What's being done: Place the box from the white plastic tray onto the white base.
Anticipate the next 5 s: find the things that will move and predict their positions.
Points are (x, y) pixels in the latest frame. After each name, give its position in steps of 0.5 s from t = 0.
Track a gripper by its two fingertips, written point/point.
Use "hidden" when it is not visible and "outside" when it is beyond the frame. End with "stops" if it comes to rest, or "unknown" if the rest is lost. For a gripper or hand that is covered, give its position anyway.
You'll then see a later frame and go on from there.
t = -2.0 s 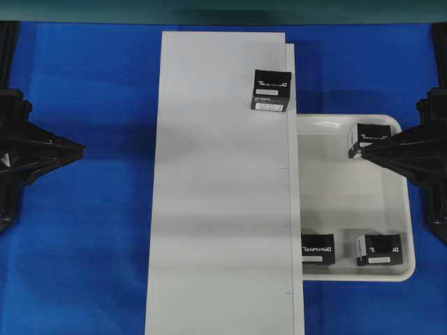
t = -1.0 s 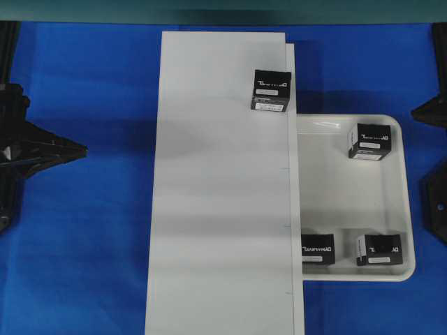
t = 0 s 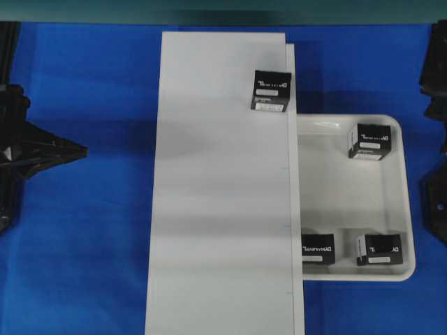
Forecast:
robot's right gripper: (426, 120)/(426, 120) (413, 121)/(413, 120) (404, 120)/(405, 118) (389, 143)/(390, 102) (388, 151)/(387, 105) (381, 158)/(381, 113) (376, 163)/(376, 119) (374, 165)/(374, 121) (372, 167)/(372, 124) (367, 167)/(368, 125) (368, 164)/(369, 140)

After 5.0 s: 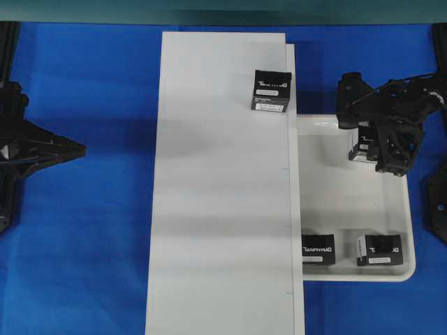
black box with white labels: (369, 144) (377, 140) (394, 128) (390, 121) (367, 121) (325, 110) (298, 116) (288, 124) (280, 132) (275, 139) (272, 143)
robot's left gripper: (59, 137)/(59, 137) (57, 134)/(57, 134) (55, 134)/(55, 134) (56, 137)/(56, 137) (56, 143)/(56, 143) (56, 144)/(56, 144) (56, 144)/(56, 144) (54, 145)/(54, 145) (55, 147)/(55, 147) stops
robot's right gripper: (368, 164)/(369, 140) (371, 165)/(372, 140) (395, 146)/(396, 118) (400, 142)/(399, 111) (372, 143)/(370, 110) (328, 132)/(325, 98) (298, 137)/(295, 104) (286, 141)/(282, 109) (274, 152)/(271, 122) (272, 158)/(270, 129) (268, 160)/(266, 132)

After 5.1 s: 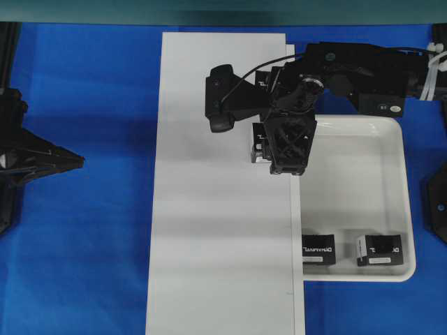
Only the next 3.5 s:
robot's right gripper: (268, 162)/(266, 134) (270, 167)/(268, 139) (269, 168)/(267, 139) (272, 170)/(269, 142) (271, 171)/(269, 143) (270, 181)/(266, 136) (266, 177)/(265, 131) (274, 167)/(273, 118)

